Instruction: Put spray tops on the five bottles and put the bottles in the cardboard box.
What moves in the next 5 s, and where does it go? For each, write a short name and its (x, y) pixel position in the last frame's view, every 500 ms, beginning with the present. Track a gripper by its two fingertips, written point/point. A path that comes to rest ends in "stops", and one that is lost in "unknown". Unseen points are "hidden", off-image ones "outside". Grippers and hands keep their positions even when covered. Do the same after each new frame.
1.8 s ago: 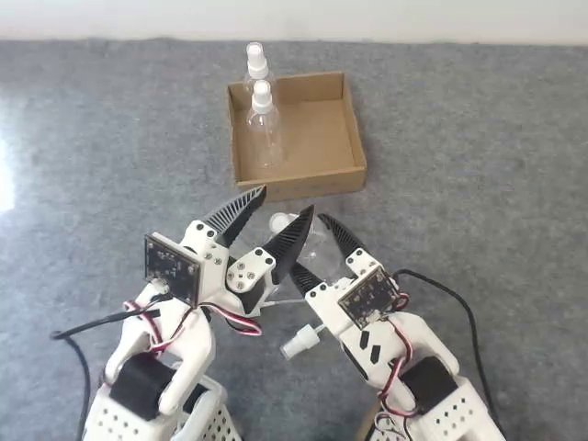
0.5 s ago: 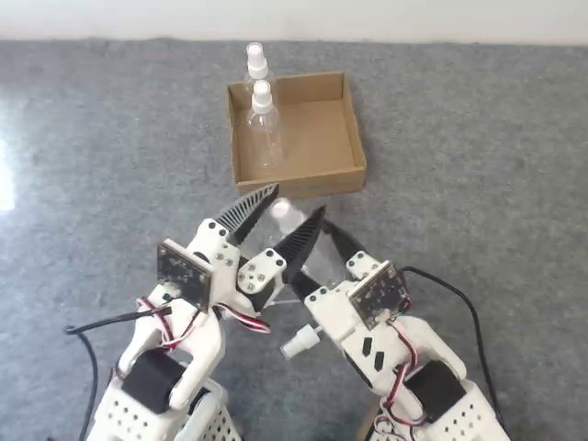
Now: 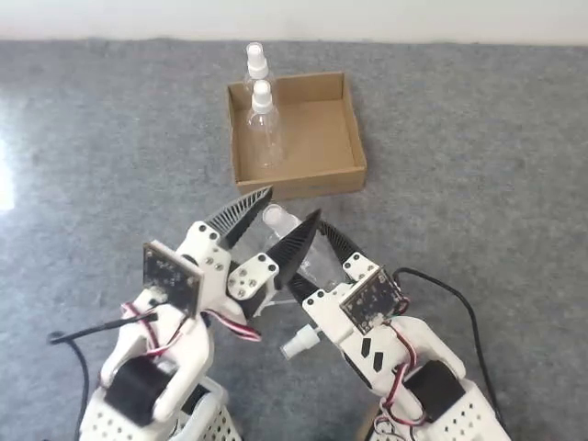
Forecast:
clear bottle with white spray top: (306, 247) (313, 244) (331, 232) (375, 208) (382, 189) (367, 163) (322, 152) (310, 163) (303, 173) (310, 165) (309, 148)
left gripper: (273, 186)/(321, 209) (243, 191)/(297, 212) (217, 195)/(269, 210) (233, 207)/(280, 220) (245, 209)/(292, 225) (263, 216)/(318, 241) (253, 200)/(309, 220) (256, 200)/(308, 227) (244, 194)/(297, 218) (202, 193)/(257, 196) (139, 190)/(191, 170)
right gripper: (278, 253)/(315, 220) (283, 246)/(321, 216) (302, 231)/(343, 206) (344, 201)/(389, 184) (351, 181)/(400, 164) (334, 158)/(384, 143) (292, 155)/(339, 138) (281, 168)/(328, 145) (279, 175)/(331, 153) (286, 165)/(338, 144) (283, 148)/(331, 130)

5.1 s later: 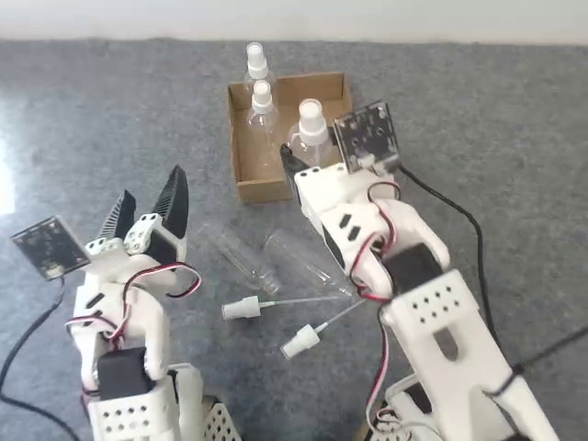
clear bottle with white spray top: (308, 144) (295, 130) (322, 96) (333, 84) (329, 82) (328, 85) (330, 87) (329, 88) (329, 84) stops
right gripper: (282, 144)/(329, 128) (269, 128)/(314, 113) (300, 96)/(342, 86) (312, 81)/(352, 74) (310, 77)/(349, 71) (309, 81)/(348, 74) (311, 85)/(350, 77) (311, 85)/(350, 77) (312, 85)/(350, 77) (316, 86)/(352, 79) (318, 91)/(353, 84)

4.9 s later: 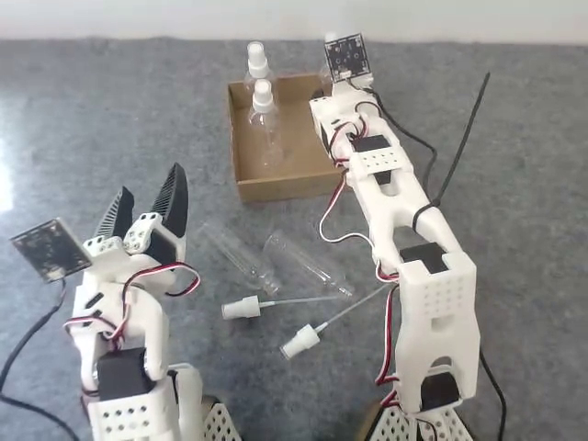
right gripper: (318, 90)/(353, 83) (320, 97)/(354, 91) (321, 107)/(354, 99) (322, 112)/(356, 105) (321, 117)/(355, 109) (320, 119)/(354, 109) (319, 121)/(356, 109) (321, 126)/(361, 113) (317, 140)/(359, 125) (310, 161)/(352, 141) (302, 189)/(344, 164)

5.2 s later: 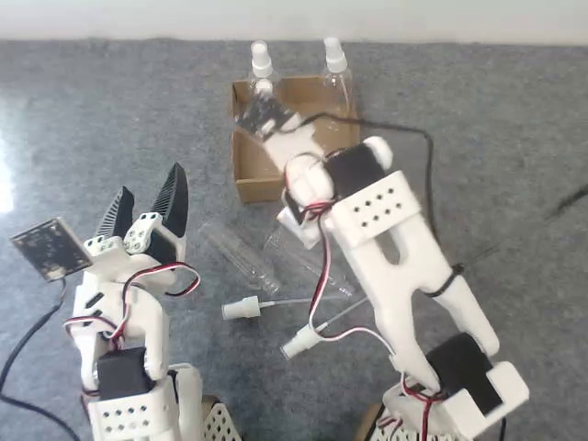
clear bottle without top: (308, 264) (308, 264) (308, 264) hidden hidden hidden (355, 210) (382, 221) (420, 240) (426, 250) (426, 250)
right gripper: (297, 211)/(338, 184) (287, 245)/(325, 214) (286, 262)/(321, 231) (289, 272)/(319, 243) (297, 267)/(319, 244) (314, 240)/(344, 226) (332, 213)/(369, 208) (368, 212)/(401, 227) (413, 227)/(434, 254) (420, 233)/(441, 263) (418, 233)/(445, 262)

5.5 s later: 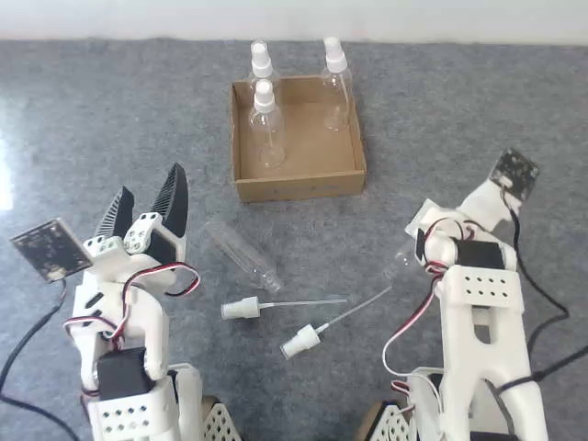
clear bottle without top: (425, 250) (425, 250) (425, 250) (426, 251) (427, 264) (425, 265) (420, 246) (419, 250) (424, 252) (428, 253) (430, 255)
right gripper: (416, 233)/(449, 261) (417, 220)/(462, 233) (423, 202)/(467, 204) (438, 213)/(479, 216) (453, 240)/(491, 238) (462, 251)/(496, 241) (456, 247)/(487, 230) (428, 250)/(453, 224) (409, 269)/(419, 233) (409, 273)/(413, 235) (408, 276)/(413, 236)

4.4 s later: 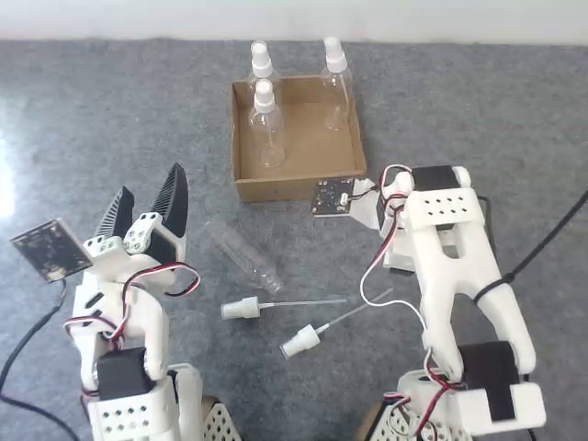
clear bottle without top: (427, 253) (429, 255) (432, 257) (432, 258) (432, 259) (433, 260) (437, 262) (437, 263) (442, 275) (429, 265) hidden
right gripper: (409, 273)/(413, 234) (408, 276)/(413, 236) (407, 279)/(416, 238) (401, 284)/(418, 239) (401, 284)/(418, 241) (403, 285)/(414, 242) (410, 285)/(418, 245) (409, 289)/(419, 249) (415, 292)/(424, 254) (395, 285)/(416, 251) (383, 278)/(414, 255)

